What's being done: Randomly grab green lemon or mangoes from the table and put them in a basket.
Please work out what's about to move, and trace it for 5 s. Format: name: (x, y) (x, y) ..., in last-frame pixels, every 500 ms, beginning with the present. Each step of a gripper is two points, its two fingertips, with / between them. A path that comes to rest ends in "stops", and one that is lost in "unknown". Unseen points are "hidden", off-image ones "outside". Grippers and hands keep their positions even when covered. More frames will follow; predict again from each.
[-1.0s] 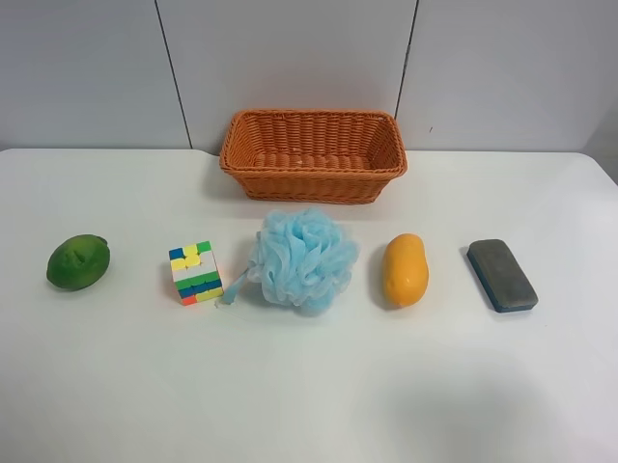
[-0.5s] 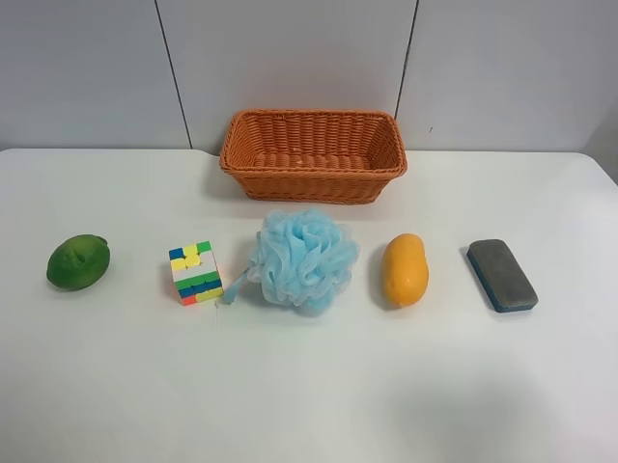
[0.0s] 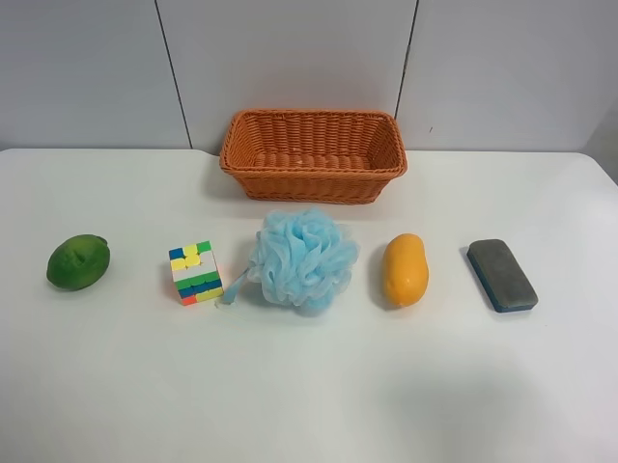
yellow mango: (405, 270) (405, 270) (405, 270) (405, 270) (405, 270) (405, 270) (416, 253) (428, 235) (449, 161) (428, 98) (378, 114)
black robot gripper: outside outside (454, 196)/(539, 172) (414, 239)/(490, 221) (386, 270)/(455, 257) (377, 286)/(440, 276) (387, 269)/(446, 259) (398, 251)/(452, 241) (413, 179)/(470, 164) (393, 114)/(448, 98) (351, 122)/(395, 112)

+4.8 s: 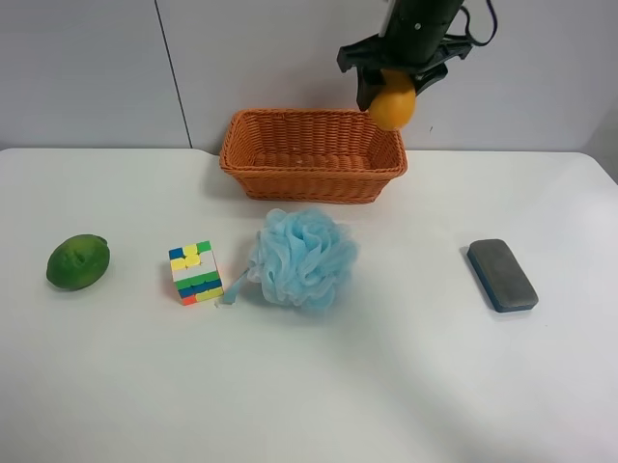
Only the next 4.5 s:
yellow mango: (392, 98) (363, 130) (349, 150) (353, 157) (362, 159) stops
black robot gripper: (363, 110)/(410, 97) (339, 135)/(379, 127) (326, 149)/(368, 141) (319, 148)/(372, 139) (341, 94)/(411, 86) outside outside outside outside outside

